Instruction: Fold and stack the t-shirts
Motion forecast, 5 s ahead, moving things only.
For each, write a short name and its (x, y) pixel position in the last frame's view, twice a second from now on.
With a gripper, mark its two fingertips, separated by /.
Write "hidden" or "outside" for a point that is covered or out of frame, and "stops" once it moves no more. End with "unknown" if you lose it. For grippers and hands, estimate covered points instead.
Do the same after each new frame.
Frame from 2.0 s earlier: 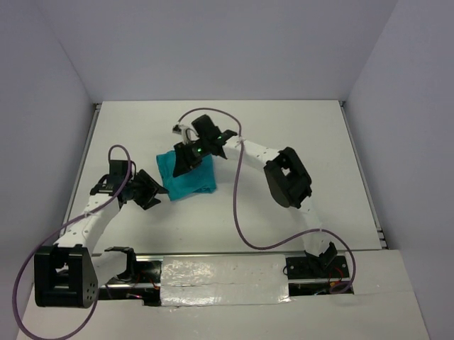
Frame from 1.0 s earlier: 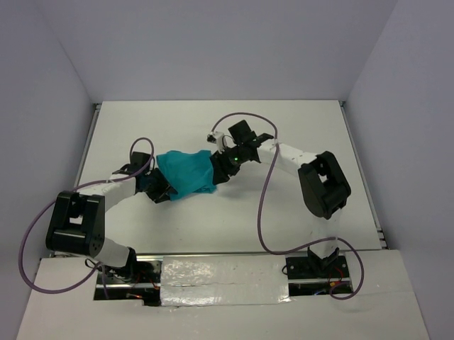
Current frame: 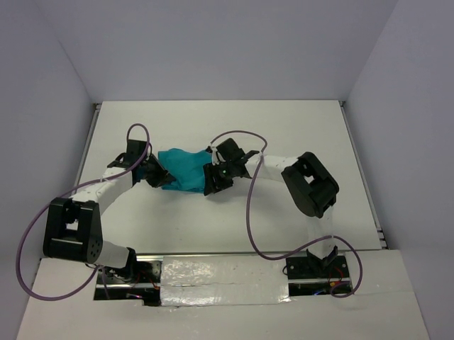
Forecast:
robot's left gripper: (174, 179)/(174, 179) (174, 179)/(174, 179) (169, 179)/(169, 179) (166, 181)/(166, 181) (167, 182)/(167, 182) (167, 183)/(167, 183) (168, 182)/(168, 182) (169, 180)/(169, 180) (169, 188)/(169, 188) (169, 186)/(169, 186) (154, 175)/(166, 165)
robot's right gripper: (205, 194)/(213, 192) (207, 190)/(210, 189) (211, 189)/(212, 189) (212, 186)/(219, 184) (214, 193)/(222, 191) (205, 193)/(212, 192) (209, 190)/(209, 190) (215, 186)/(215, 186) (219, 186)/(222, 186) (216, 177)/(218, 175) (204, 169)/(206, 167)

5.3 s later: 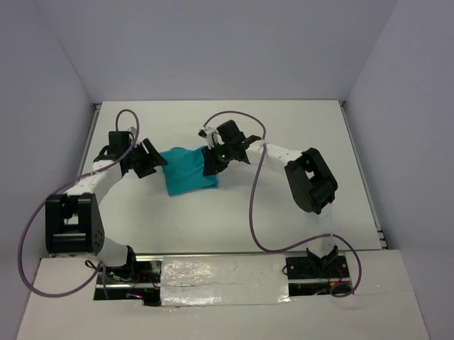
teal folded t-shirt: (189, 170) (189, 170) (190, 167) (191, 165) stops
robot's left gripper: (156, 170)/(166, 162) (163, 165)/(169, 161) (168, 156)/(168, 156) (170, 154)/(170, 154) (158, 144)/(168, 136) (174, 166)/(176, 164) (184, 179)/(186, 177) (185, 177)/(186, 175) (182, 161)/(188, 156) (184, 150)/(189, 146) (185, 154)/(190, 150)
robot's right gripper: (204, 175)/(205, 173) (205, 178)/(206, 177) (207, 179)/(208, 178) (206, 178)/(208, 177) (206, 149)/(210, 147) (193, 154)/(195, 153) (193, 162)/(195, 162) (211, 150)/(212, 150) (209, 144)/(210, 144) (202, 175)/(203, 175) (210, 182)/(211, 182)

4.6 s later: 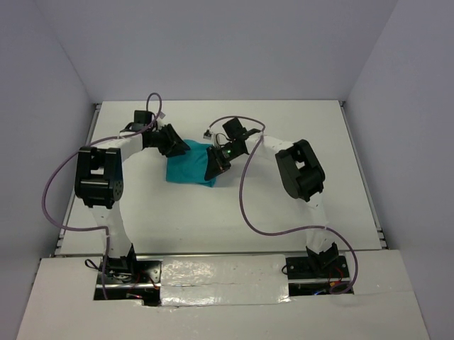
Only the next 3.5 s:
robot's left gripper: (185, 153)/(190, 148) (185, 155)/(190, 150) (184, 152)/(191, 144) (168, 129)/(181, 121) (156, 151)/(171, 146) (156, 161)/(171, 156) (155, 165)/(170, 161) (155, 167)/(170, 163)
robot's right gripper: (205, 179)/(206, 179) (211, 185)/(212, 185) (212, 186)/(214, 185) (234, 147)/(237, 145) (257, 143)/(275, 128) (266, 158)/(285, 144) (265, 160)/(285, 148) (267, 155)/(288, 144)

